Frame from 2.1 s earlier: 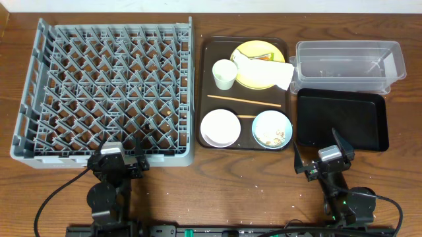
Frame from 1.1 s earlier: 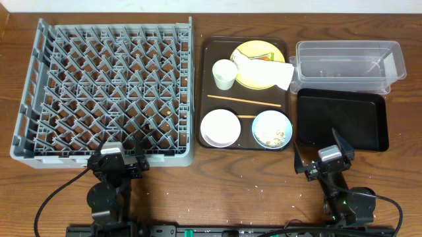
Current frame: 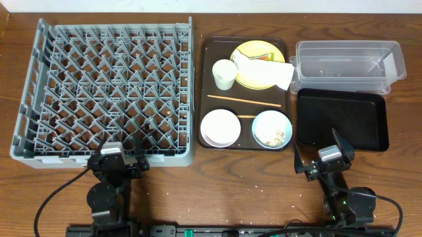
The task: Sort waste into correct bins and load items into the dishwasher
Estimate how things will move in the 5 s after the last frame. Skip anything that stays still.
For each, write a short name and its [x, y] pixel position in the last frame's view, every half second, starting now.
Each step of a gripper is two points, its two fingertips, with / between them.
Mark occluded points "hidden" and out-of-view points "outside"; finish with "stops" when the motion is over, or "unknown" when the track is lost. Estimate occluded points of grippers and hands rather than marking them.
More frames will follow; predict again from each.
right gripper: [295, 144]/[333, 129] [295, 143]/[334, 129] [296, 142]/[336, 128] [302, 135]/[345, 125] [307, 131]/[355, 121] [310, 129]/[361, 118] [300, 105]/[340, 103] [286, 76]/[311, 85] [271, 55]/[287, 69] [256, 56]/[272, 65] [251, 64]/[265, 70]

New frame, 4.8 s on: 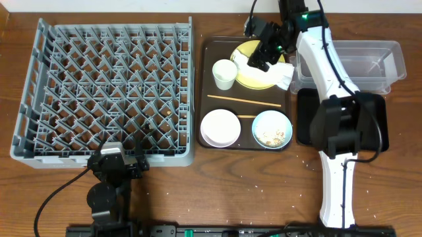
white paper napkin: [263, 70] [263, 70] [264, 70] [283, 43] [329, 38] hidden hidden hidden [332, 68] stops
right gripper: [249, 63]/[265, 70] [253, 64]/[264, 70] [258, 66]/[263, 70] [279, 33]/[284, 36] [339, 34]/[343, 38] [330, 46]/[334, 54] [303, 59]/[306, 71] [275, 71]/[279, 88] [252, 112]/[264, 117] [247, 135]/[260, 132] [253, 138]/[258, 134]

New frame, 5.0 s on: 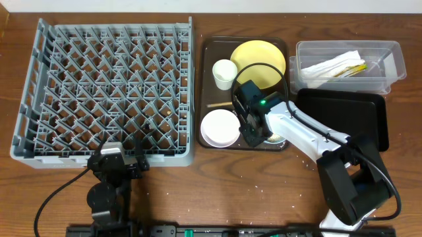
light blue bowl: [272, 125] [282, 117] [316, 106] [320, 106] [324, 106] [328, 106] [327, 107] [329, 103] [316, 93] [288, 101] [277, 116]
rice and food scraps: [271, 129] hidden hidden hidden hidden [329, 128] stops
right gripper: [253, 138]/[258, 134] [262, 128]/[268, 126] [305, 104]/[309, 109] [313, 103]/[317, 109] [322, 102]/[324, 108] [329, 101]/[331, 107] [330, 97]/[332, 103] [332, 95]/[333, 101] [316, 87]/[318, 93] [276, 97]/[280, 102] [259, 120]/[265, 120]

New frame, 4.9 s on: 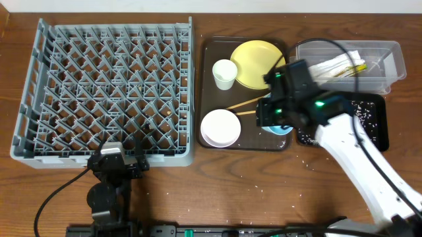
light blue bowl: [278, 114] [274, 126] stops
white cup: [225, 74] [225, 74] [225, 74] [225, 74] [225, 74] [225, 74] [224, 75] [233, 63] [254, 40] [226, 66] [210, 86]
left gripper: [103, 138]/[137, 136] [103, 138]/[137, 136] [103, 138]/[137, 136] [103, 138]/[137, 136] [103, 138]/[137, 136] [103, 138]/[137, 136] [103, 138]/[137, 136] [107, 134]/[137, 132] [135, 92]/[153, 89] [170, 90]/[165, 102] [180, 98]/[175, 113]
right gripper: [260, 118]/[266, 118] [255, 127]/[262, 127] [245, 109]/[257, 109] [235, 82]/[250, 84] [234, 69]/[247, 71] [231, 65]/[243, 67] [229, 72]/[238, 73] [241, 62]/[246, 65] [260, 41]/[265, 48] [240, 61]/[243, 68] [220, 78]/[223, 86]

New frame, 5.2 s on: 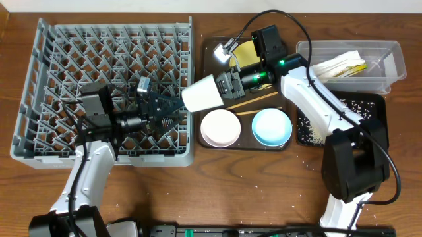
white cup: [203, 94] [194, 97] [184, 102] [182, 103] [181, 102] [181, 100] [181, 95] [181, 93] [177, 84] [177, 86] [178, 112]
left gripper: [184, 102]/[179, 118] [184, 102]/[179, 117] [183, 101]/[178, 117] [183, 101]/[178, 116] [183, 99]/[178, 114] [183, 96]/[179, 111] [182, 90]/[178, 104] [182, 88]/[178, 103] [178, 79]/[174, 93] [177, 78]/[176, 93] [173, 104]/[183, 112]
right gripper: [212, 84]/[215, 93] [204, 88]/[207, 96] [193, 91]/[196, 100] [191, 92]/[194, 101] [190, 91]/[193, 101] [189, 90]/[193, 103] [198, 81]/[201, 87] [201, 78]/[204, 82] [224, 76]/[230, 83] [244, 71]/[252, 84] [246, 74]/[255, 88]

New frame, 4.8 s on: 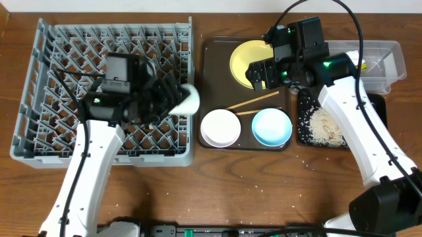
white cup: [183, 100] [169, 130] [169, 139] [170, 145] [171, 144] [171, 144] [171, 144] [171, 144] [171, 144] hidden hidden
left gripper: [181, 88]/[185, 103] [160, 128]/[181, 126] [159, 136]/[181, 134] [159, 142]/[182, 139] [151, 135]/[186, 129] [168, 131]/[199, 125] [193, 130]/[215, 123] [212, 130]/[226, 122] [210, 133]/[224, 125] [209, 133]/[221, 126] [206, 124]/[218, 122]
right gripper: [246, 74]/[255, 88] [247, 74]/[255, 88] [247, 75]/[255, 89] [247, 75]/[255, 89] [242, 77]/[250, 90] [253, 73]/[261, 87] [268, 68]/[275, 83] [279, 65]/[286, 79] stops

